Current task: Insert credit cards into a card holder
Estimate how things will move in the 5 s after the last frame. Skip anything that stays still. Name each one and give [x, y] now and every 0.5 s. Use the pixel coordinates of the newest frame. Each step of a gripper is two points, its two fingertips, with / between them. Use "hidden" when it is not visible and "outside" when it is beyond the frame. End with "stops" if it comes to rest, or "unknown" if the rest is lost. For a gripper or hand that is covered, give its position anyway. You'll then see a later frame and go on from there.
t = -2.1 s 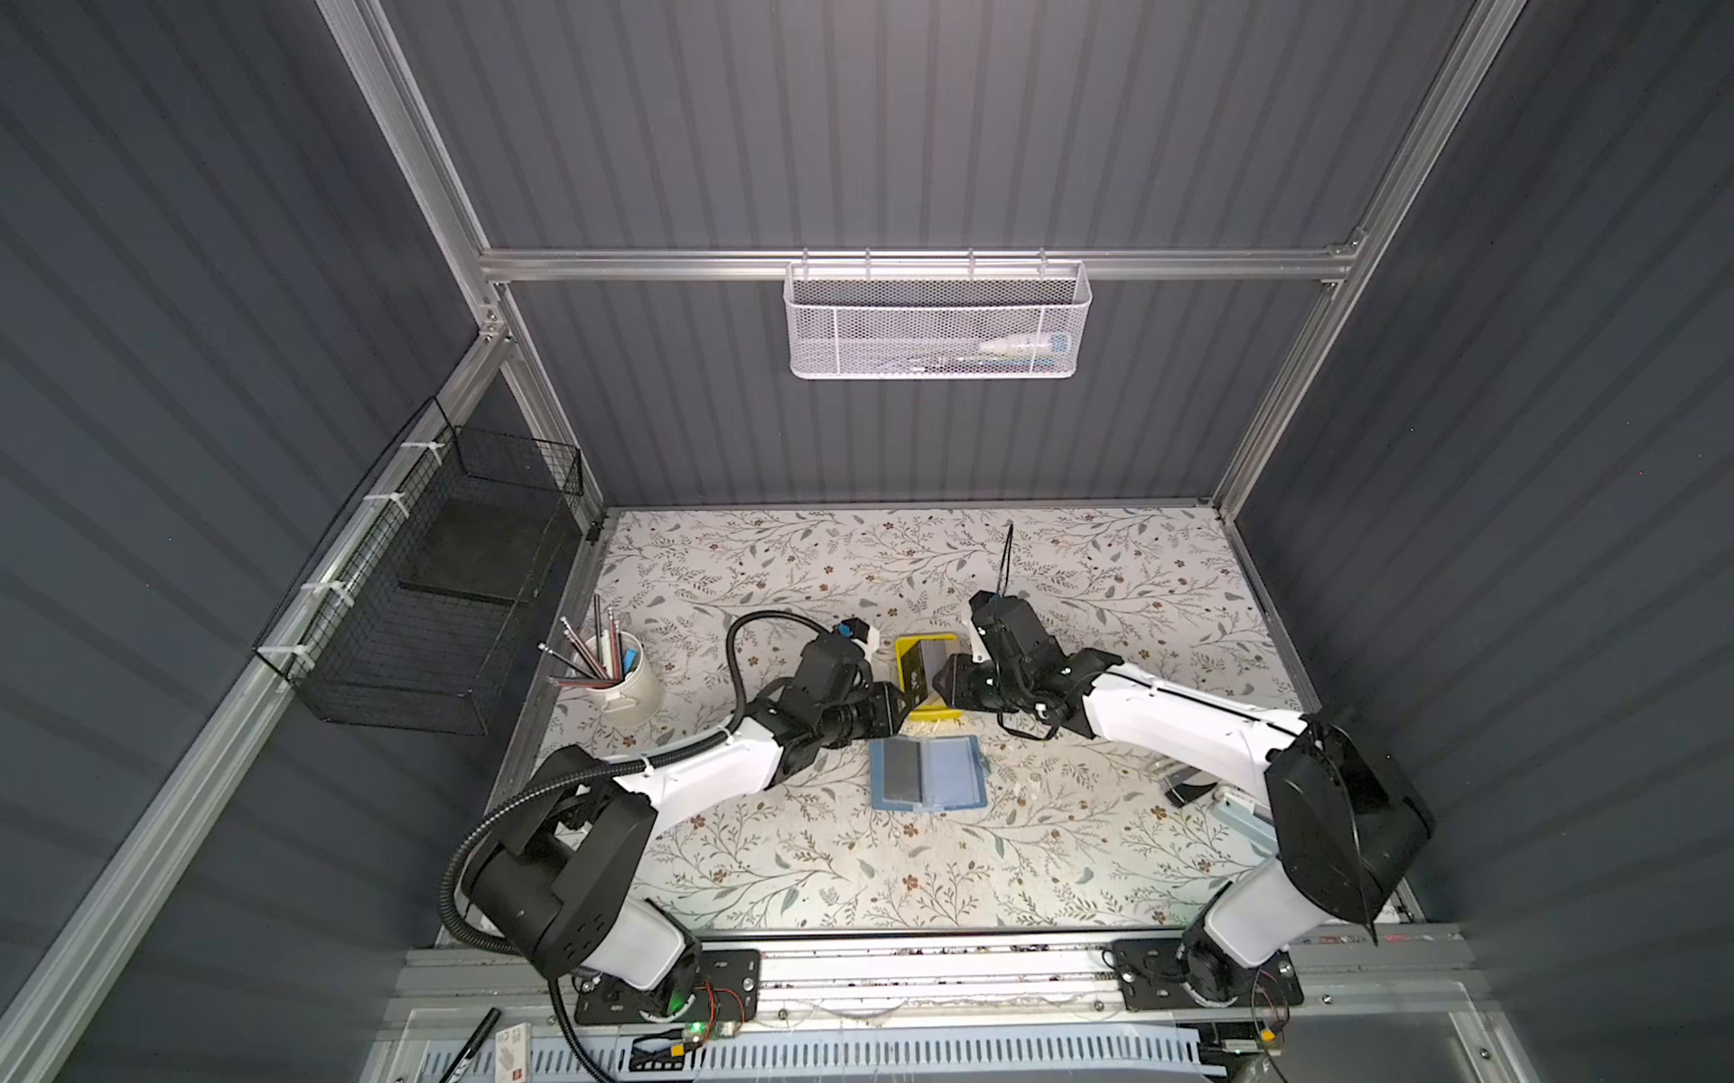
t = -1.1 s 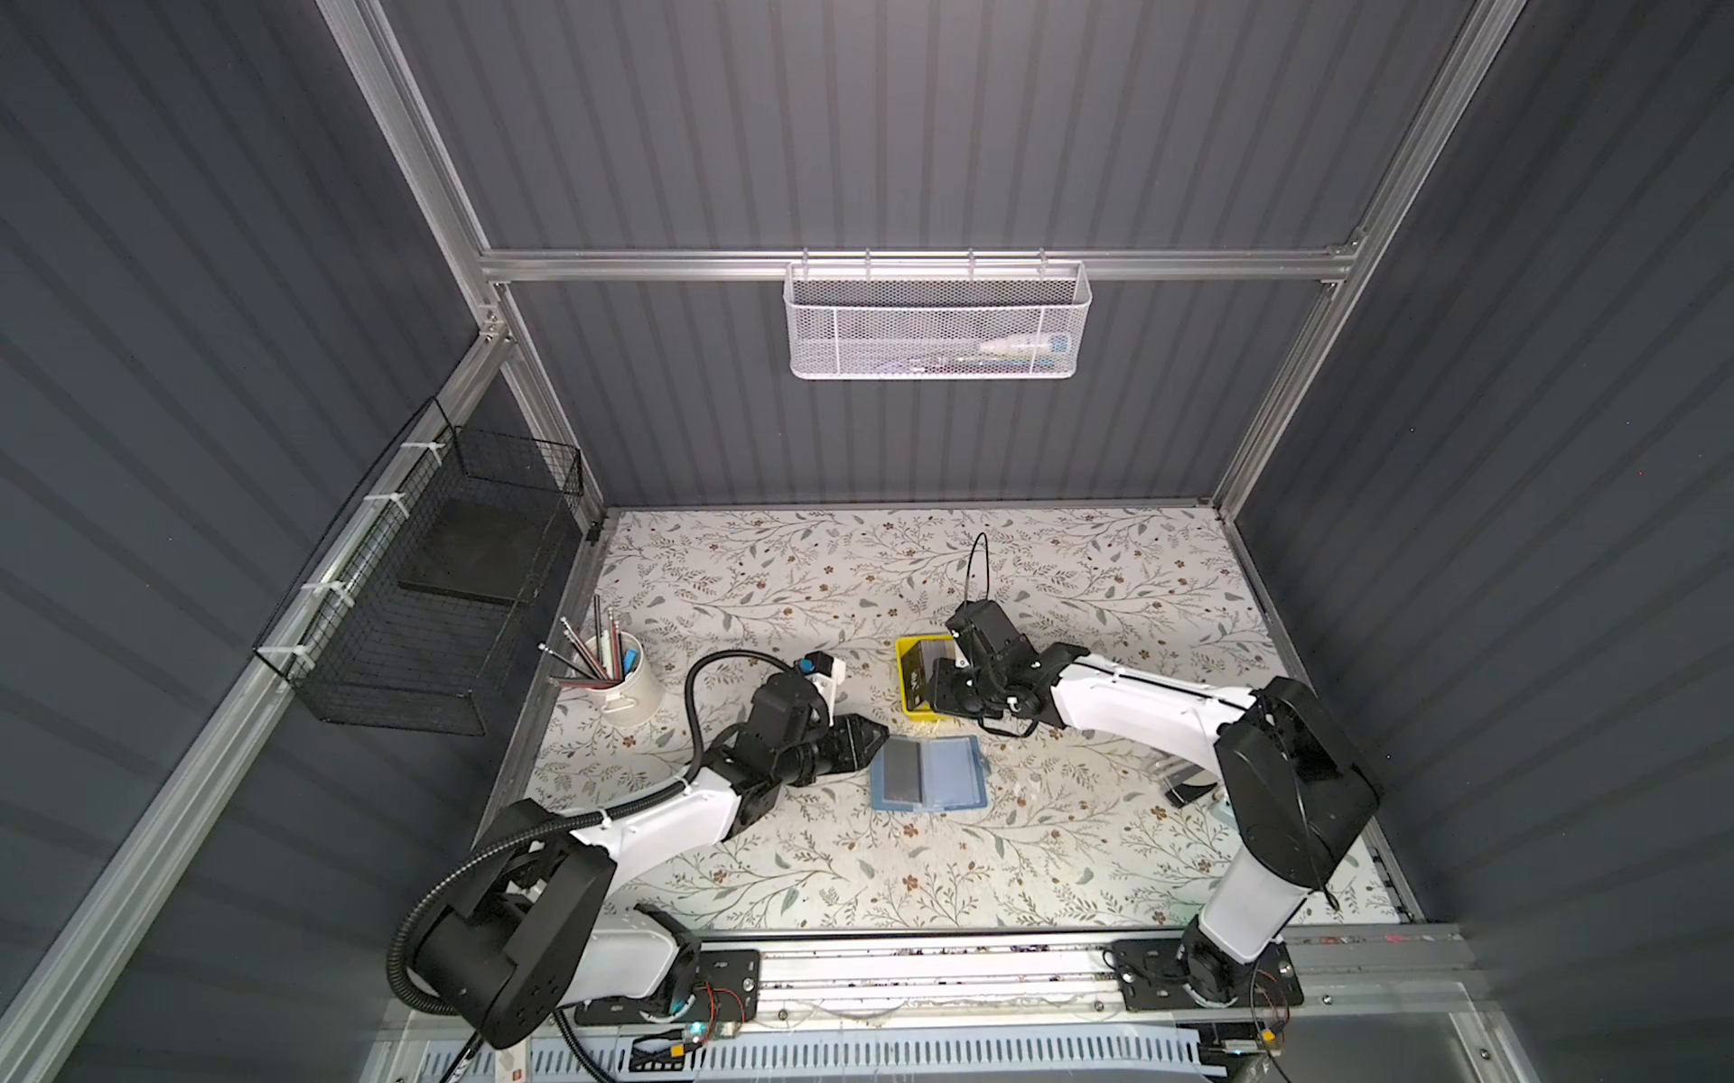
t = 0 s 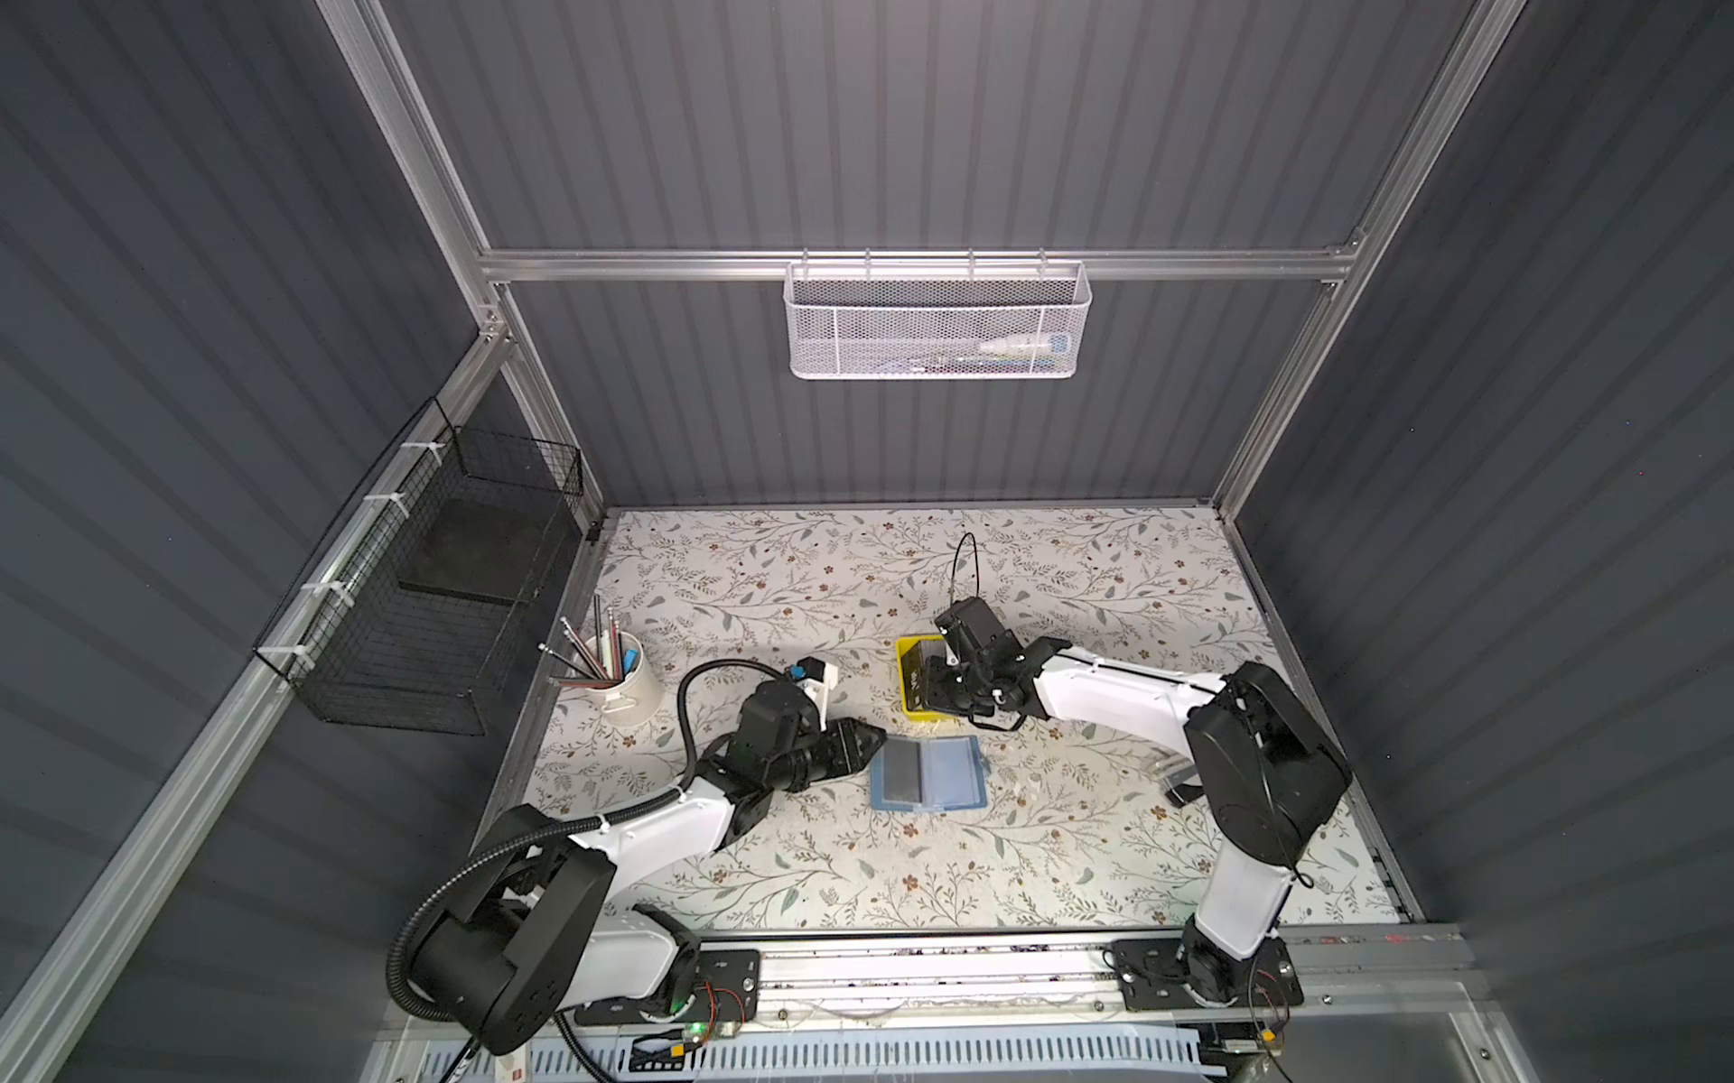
black credit card: [929, 671] [929, 671] [929, 671] hidden hidden [937, 677] [959, 701] [992, 732] stops
robot's left gripper: [871, 737]/[883, 734] [871, 739]/[883, 736] [870, 740]/[883, 737] [870, 741]/[883, 738] [870, 744]/[883, 741] [873, 745]/[888, 742] [885, 748]/[903, 744] [925, 762]/[941, 760] [944, 756]/[954, 756] [957, 755]/[963, 753] [962, 752]/[967, 751]
robot's right gripper: [920, 693]/[926, 695] [920, 692]/[923, 693] [911, 692]/[918, 693] [909, 685]/[915, 685] [912, 687]/[914, 687] [926, 682]/[927, 682] [963, 713]/[963, 713] [1002, 749]/[1002, 749] stops

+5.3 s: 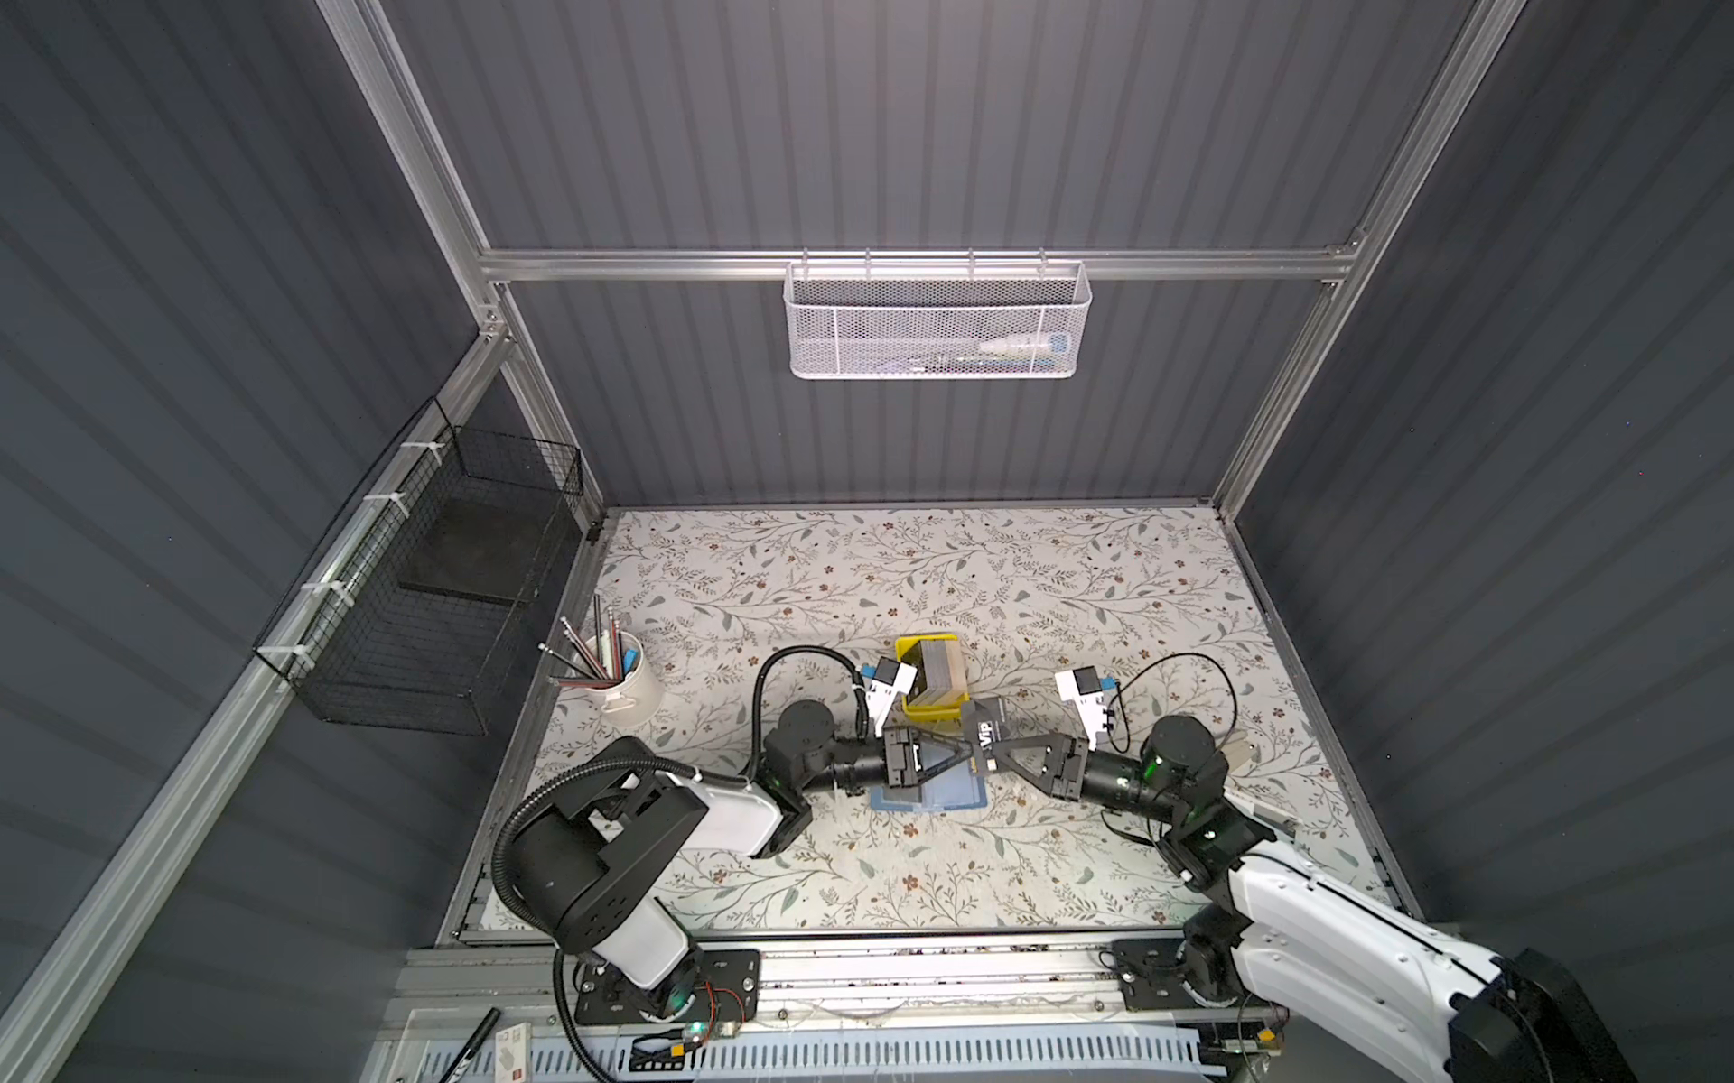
black credit card: [986, 731] [986, 728] [984, 728] [971, 736] [947, 749] [923, 761] [910, 768] stops
robot's left gripper: [966, 751]/[970, 750] [974, 742]/[975, 742] [975, 738]/[975, 738] [958, 748]/[958, 748] [930, 759]/[930, 759] [910, 767]/[911, 767] stops
robot's right gripper: [994, 751]/[994, 751] [993, 747]/[993, 747] [992, 745]/[993, 746] [988, 765]/[993, 767] [982, 789]/[993, 791] stops

